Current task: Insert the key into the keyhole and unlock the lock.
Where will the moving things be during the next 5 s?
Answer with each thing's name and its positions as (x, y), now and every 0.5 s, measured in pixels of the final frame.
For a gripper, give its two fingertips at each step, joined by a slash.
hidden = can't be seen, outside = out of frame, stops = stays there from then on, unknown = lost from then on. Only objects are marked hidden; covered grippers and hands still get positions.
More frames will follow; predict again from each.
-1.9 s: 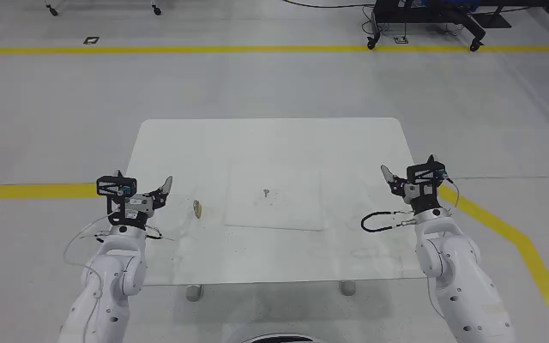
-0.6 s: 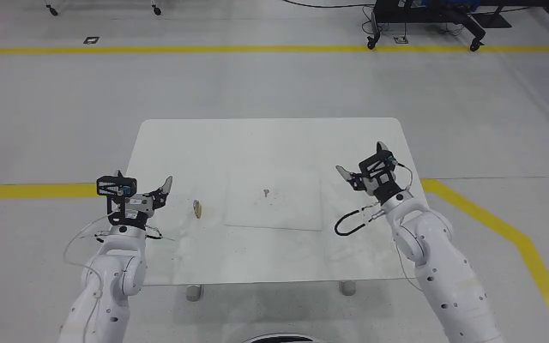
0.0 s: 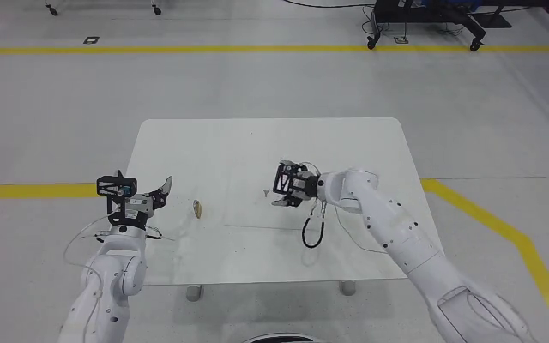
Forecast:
small silver key: (266, 193) hidden hidden hidden (292, 177) (282, 173) (272, 172) (267, 173) stops
robot's left gripper: (120, 173)/(176, 179) (120, 173)/(176, 179) (120, 173)/(176, 179) (120, 173)/(176, 179) (136, 170)/(188, 177) (221, 167)/(232, 167) (236, 175)/(248, 181) (255, 172)/(263, 177) (261, 173)/(265, 175) (265, 173)/(265, 174) (259, 169)/(259, 169)
robot's right gripper: (273, 207)/(284, 162) (262, 199)/(265, 184) (260, 185)/(260, 185) (292, 176)/(292, 176) (291, 177)/(291, 177) (279, 170)/(279, 169) (272, 172)/(272, 172) (269, 166)/(269, 166) (267, 169)/(267, 169) (265, 170)/(265, 170) (264, 177)/(264, 176)

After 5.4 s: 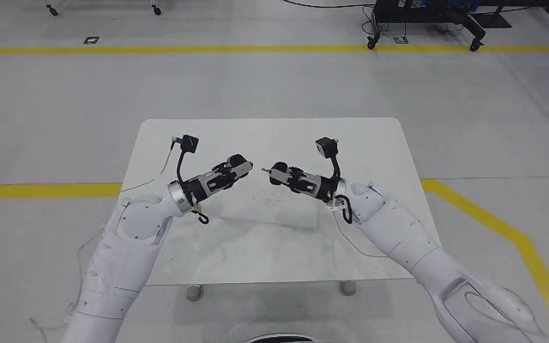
small silver key: (268, 171) (270, 168) (270, 168) (270, 168) (270, 168) (270, 168) (274, 158) (268, 153) (260, 154) (266, 147) (271, 148)
brass padlock: (197, 209) (197, 209) (197, 209) (197, 209) (201, 209) (217, 195) (229, 186) (242, 181) (250, 173) (244, 160) (242, 157)
robot's left gripper: (248, 163)/(253, 165) (164, 189)/(199, 210) (165, 202)/(211, 217) (188, 205)/(208, 210) (200, 206)/(200, 206) (217, 190)/(217, 190) (220, 173)/(220, 173) (247, 179)/(247, 179) (252, 170)/(252, 169) (251, 158)/(251, 157) (244, 147)/(244, 147)
robot's right gripper: (269, 172)/(268, 172) (271, 169)/(271, 169) (271, 169)/(271, 169) (271, 169)/(271, 169) (271, 169)/(271, 169) (271, 169)/(271, 169) (271, 169)/(271, 169) (269, 153)/(269, 153) (263, 154)/(263, 153) (261, 154)/(261, 154) (275, 142)/(275, 142)

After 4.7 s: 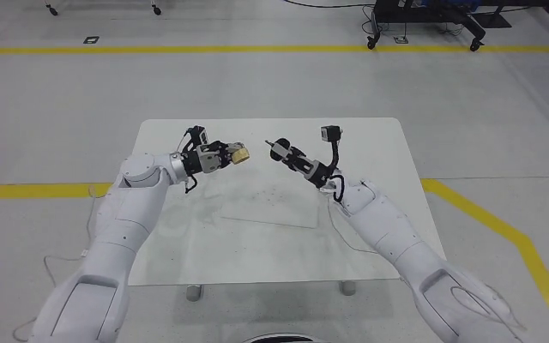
small silver key: (270, 143) (271, 151) (272, 159) (274, 176) (269, 181) (270, 177) (270, 179) (269, 180) (268, 179) (267, 177) (269, 163)
brass padlock: (239, 153) (244, 160) (250, 166) (259, 165) (262, 168) (262, 170) (262, 171) (262, 172) (261, 172) (259, 169) (262, 155)
robot's left gripper: (245, 148)/(245, 148) (246, 151)/(246, 151) (257, 164)/(257, 164) (264, 163)/(264, 162) (267, 166)/(267, 166) (268, 168)/(268, 168) (268, 169)/(268, 169) (266, 171)/(266, 170) (268, 172)/(268, 172) (264, 168)/(264, 168) (265, 151)/(265, 151)
robot's right gripper: (271, 145)/(271, 145) (275, 142)/(274, 142) (273, 161)/(273, 161) (275, 178)/(275, 177) (270, 182)/(270, 181) (272, 177)/(272, 176) (272, 178)/(272, 178) (271, 180)/(271, 180) (268, 180)/(268, 180) (265, 186)/(272, 164) (276, 177)/(277, 174)

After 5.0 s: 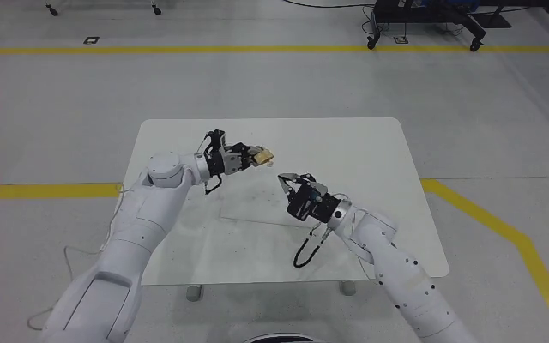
small silver key: (269, 163) (269, 174) (272, 176) (270, 170) (264, 159) (267, 160) (269, 162) (272, 163) (275, 163) (278, 161) (279, 166)
robot's left gripper: (265, 151)/(265, 151) (272, 154)/(272, 154) (276, 156)/(276, 156) (269, 146)/(269, 146) (264, 140)/(264, 140) (264, 144)/(264, 144) (265, 146)/(265, 146) (267, 149)/(267, 149) stops
robot's right gripper: (276, 177)/(277, 174) (273, 190)/(273, 190) (266, 186)/(266, 185) (268, 193)/(272, 182) (258, 204)/(281, 159) (260, 174)/(267, 162) (267, 168)/(272, 158) (269, 163)/(269, 163) (272, 160)/(273, 160) (275, 161)/(275, 161) (276, 166)/(276, 166)

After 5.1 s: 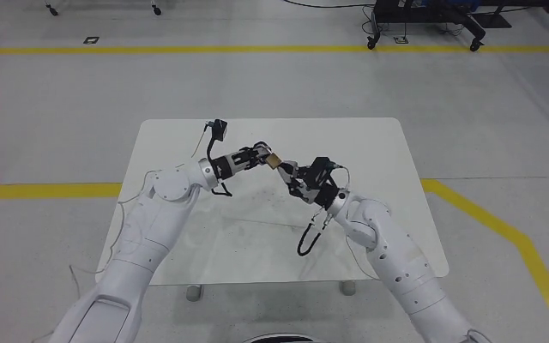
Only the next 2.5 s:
small silver key: (279, 167) (283, 169) (284, 172) (280, 188) (274, 198) (269, 198)
brass padlock: (270, 157) (274, 159) (278, 160) (277, 177) (274, 188) (272, 189)
robot's left gripper: (272, 149)/(272, 149) (272, 152)/(272, 152) (274, 154)/(274, 154) (275, 176)/(275, 176) (268, 185)/(277, 183) (230, 158)/(254, 151)
robot's right gripper: (276, 167)/(276, 167) (283, 168)/(283, 168) (284, 168)/(291, 157) (315, 162)/(338, 139) (315, 164)/(340, 138) (322, 156)/(350, 133)

